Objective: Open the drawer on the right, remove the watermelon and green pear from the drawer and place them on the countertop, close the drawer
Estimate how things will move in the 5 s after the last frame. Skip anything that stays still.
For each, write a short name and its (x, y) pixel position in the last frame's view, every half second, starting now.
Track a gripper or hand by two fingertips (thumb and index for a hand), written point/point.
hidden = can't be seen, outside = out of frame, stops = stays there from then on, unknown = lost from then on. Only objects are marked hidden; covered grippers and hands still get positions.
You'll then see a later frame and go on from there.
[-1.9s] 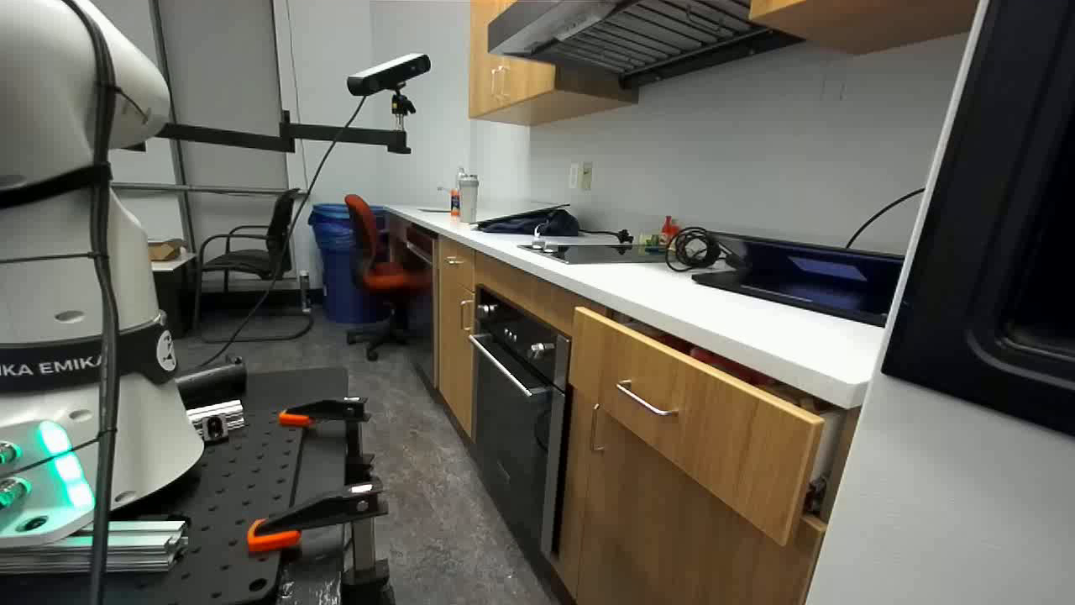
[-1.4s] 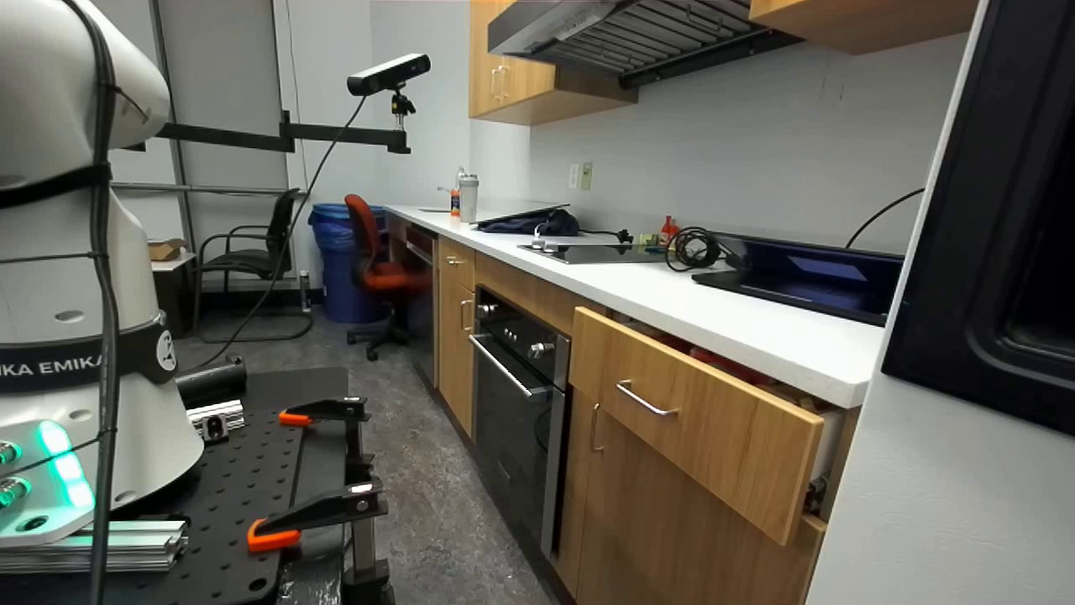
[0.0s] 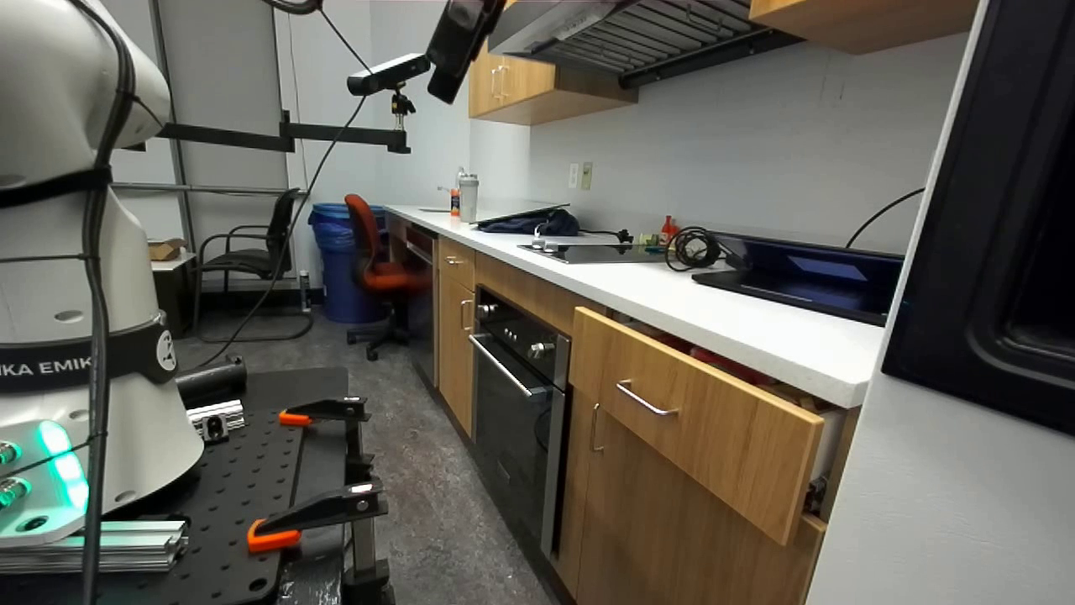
human hand: outside outside outside outside outside (148, 122)/(162, 119) (153, 145)/(176, 141) (158, 167)/(190, 162) (163, 187)/(203, 182) (171, 199)/(213, 196) (176, 212)/(218, 208)
gripper: (440, 69)/(439, 99) (434, 131)/(423, 148) (479, 179)/(449, 185) (544, 202)/(499, 206) (581, 218)/(529, 223) (603, 250)/(567, 251) (624, 262)/(620, 262) (661, 280)/(660, 280) (678, 311)/(677, 311) (699, 332)/(698, 332) (709, 345)/(709, 345)

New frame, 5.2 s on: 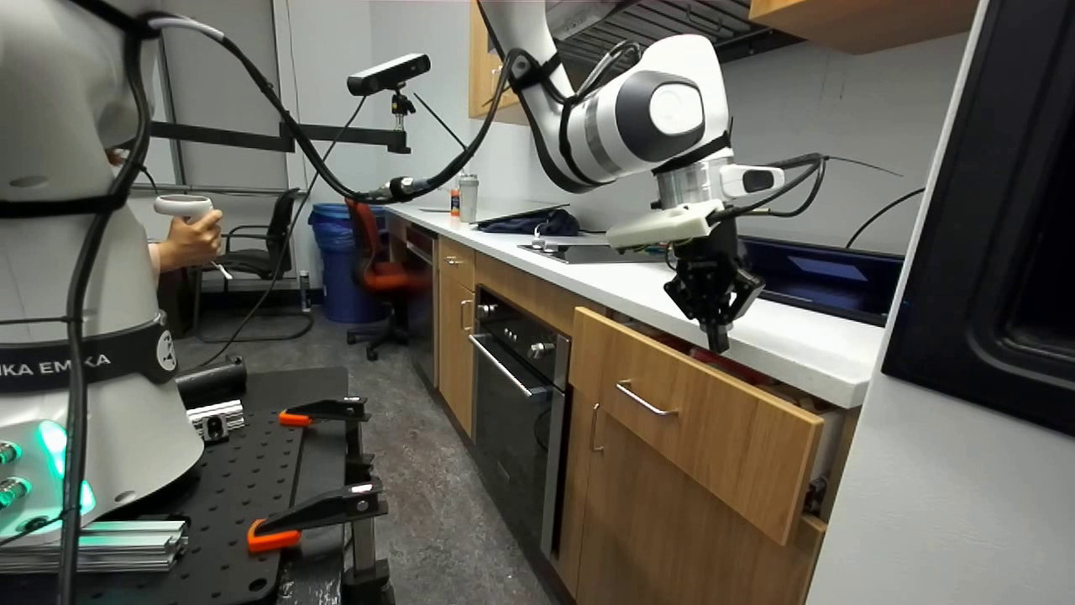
wooden drawer with metal handle: (700, 418) (700, 418) (699, 419) (691, 423) (676, 429) (661, 434) (647, 439) (638, 442) stops
plush watermelon slice: (719, 363) (719, 363) (718, 363) (710, 365) (689, 369) (668, 373) (653, 377) (643, 380) stops
green plush pear: hidden hidden hidden hidden (681, 391) (655, 397) (634, 402) (620, 405) stops
human hand: (178, 217)/(220, 213) (177, 229)/(219, 225) (163, 236)/(198, 235) (153, 239)/(181, 240) outside outside outside outside outside (146, 151)/(173, 147) (165, 173)/(212, 167)
gripper: (719, 350)/(718, 350) (731, 366)/(730, 366) (744, 383)/(743, 383) (755, 405)/(755, 405) (752, 443)/(751, 443) (708, 442)/(707, 441) (660, 429)/(659, 429) (635, 407)/(635, 407) (617, 340)/(617, 340) (615, 315)/(614, 315) (630, 324)/(618, 324)

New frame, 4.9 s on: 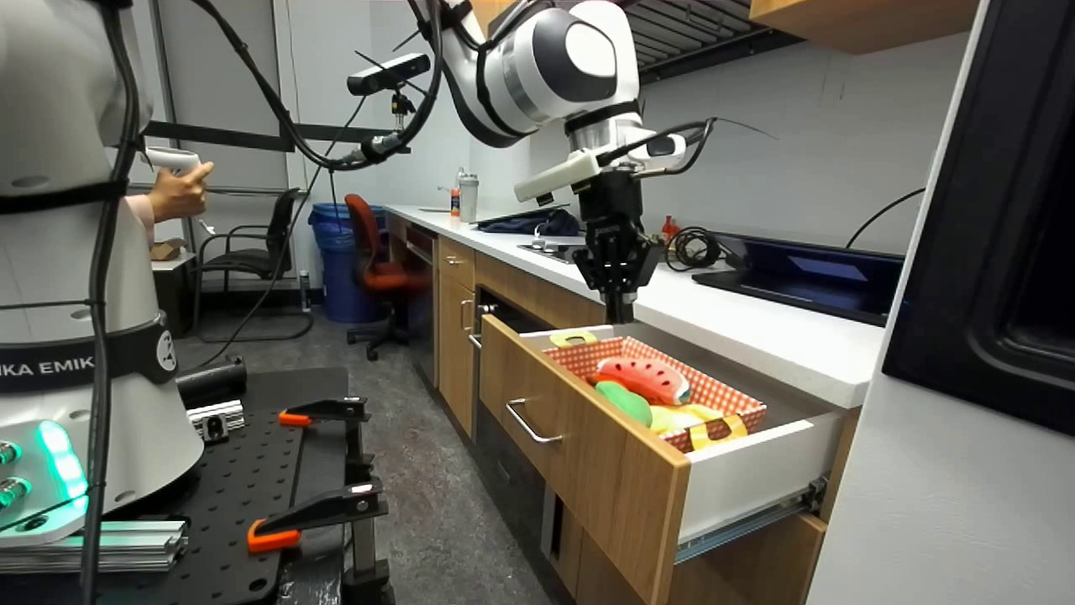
plush watermelon slice: (643, 380) (643, 380) (643, 380) (643, 381) (642, 383) (639, 388) (635, 386) (632, 384) (627, 382) (626, 362) (627, 322)
green plush pear: (620, 405) (620, 405) (620, 405) (620, 405) (620, 405) (620, 407) (610, 408) (601, 409) stops
human hand: (165, 171)/(212, 165) (167, 182)/(216, 179) (170, 193)/(220, 192) (167, 200)/(218, 203) (153, 202)/(203, 208) (154, 202)/(205, 210) (154, 209)/(203, 218) (149, 203)/(192, 212) (137, 170)/(164, 178) (141, 146)/(162, 151) (163, 131)/(190, 134)
gripper: (625, 322)/(617, 322) (659, 337)/(621, 334) (685, 349)/(640, 342) (698, 368)/(660, 357) (702, 387)/(667, 374) (695, 402)/(662, 388) (681, 411)/(659, 399) (666, 412)/(662, 409) (660, 409)/(658, 408) (649, 377)/(646, 377) (649, 315)/(646, 315)

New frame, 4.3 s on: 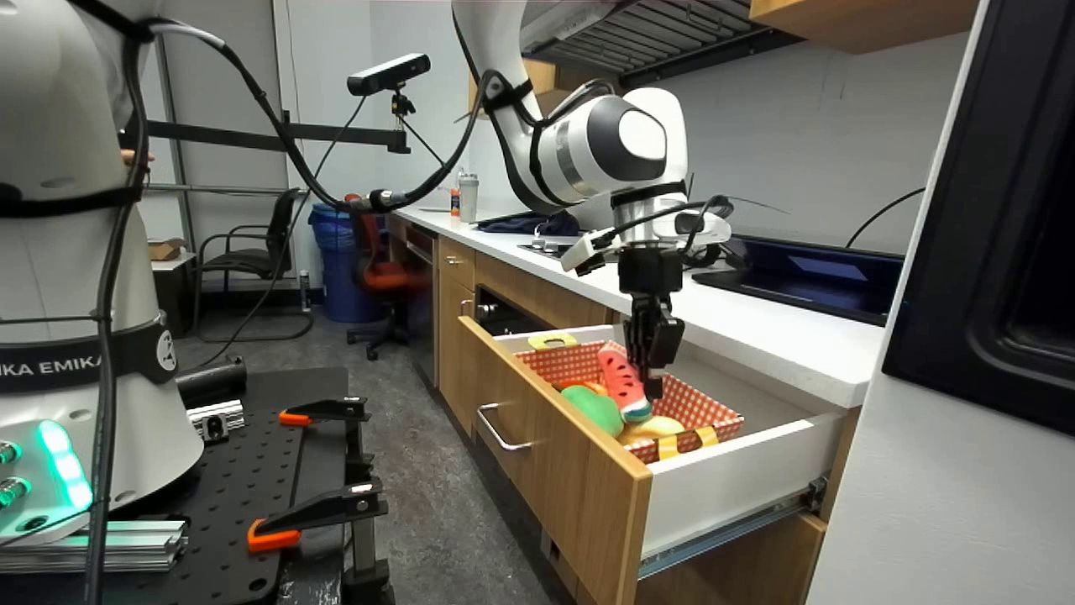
plush watermelon slice: (625, 382) (627, 341) (628, 300) (631, 262) (652, 253) (683, 285) (688, 295) stops
human hand: (131, 153)/(150, 160) (153, 138)/(177, 142) (174, 123)/(204, 124) (197, 111)/(232, 110) (234, 144)/(267, 148) (243, 154)/(266, 153) (227, 149)/(259, 154) (200, 135)/(234, 139) (171, 121)/(205, 121) (144, 109)/(178, 106) (141, 134)/(173, 136)
gripper: (653, 398)/(651, 397) (649, 345)/(646, 345) (648, 290)/(645, 291) (661, 250)/(658, 251) (677, 236)/(674, 237) (696, 252)/(691, 253) (711, 253)/(685, 260) (715, 250)/(680, 260) (709, 255)/(672, 267) (692, 244)/(655, 259) (695, 278)/(656, 292)

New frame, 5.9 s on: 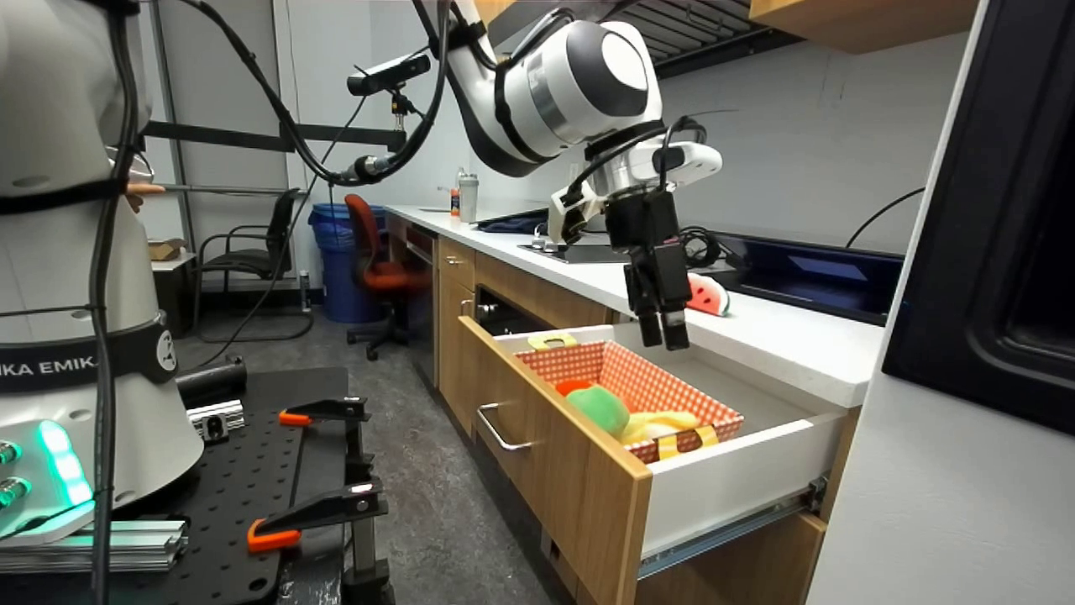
green plush pear: (595, 410) (595, 410) (595, 410) (596, 411) (598, 412) (603, 413) (613, 393) (632, 347) (672, 308) (711, 269) (742, 257)
human hand: (134, 176)/(165, 188) (131, 186)/(158, 199) (132, 197)/(160, 209) (135, 209)/(163, 222) (136, 217)/(164, 231) (135, 198)/(156, 210) (132, 163)/(150, 169) (133, 145)/(157, 146) (167, 148)/(193, 148) (200, 150)/(230, 149) (214, 160)/(253, 152)
gripper: (678, 349)/(655, 345) (648, 367)/(635, 360) (619, 385)/(619, 372) (607, 396)/(615, 379) (610, 409)/(617, 398) (623, 415)/(625, 413) (631, 396)/(631, 395) (651, 337)/(650, 336) (684, 284)/(682, 285) (719, 247)/(717, 248) (751, 237)/(748, 238)

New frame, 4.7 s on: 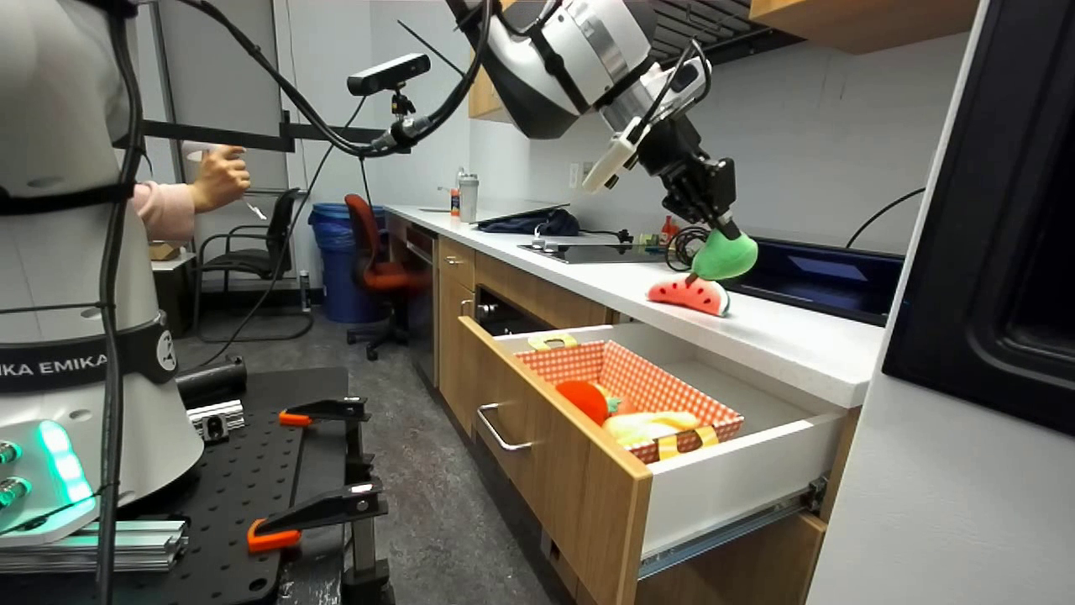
green plush pear: (724, 255) (745, 266) (762, 299) (815, 302) (809, 299) (803, 295) stops
human hand: (212, 151)/(242, 150) (213, 161)/(254, 152) (199, 158)/(241, 149) (178, 153)/(225, 148) outside outside outside outside outside outside outside
gripper: (732, 239)/(730, 239) (756, 240)/(752, 241) (772, 239)/(742, 249) (774, 235)/(731, 250) (751, 266)/(711, 279) (697, 266)/(661, 280) (650, 256)/(617, 269) (608, 262)/(595, 266) (568, 284)/(568, 284) (532, 319)/(532, 319) (494, 366)/(494, 366)

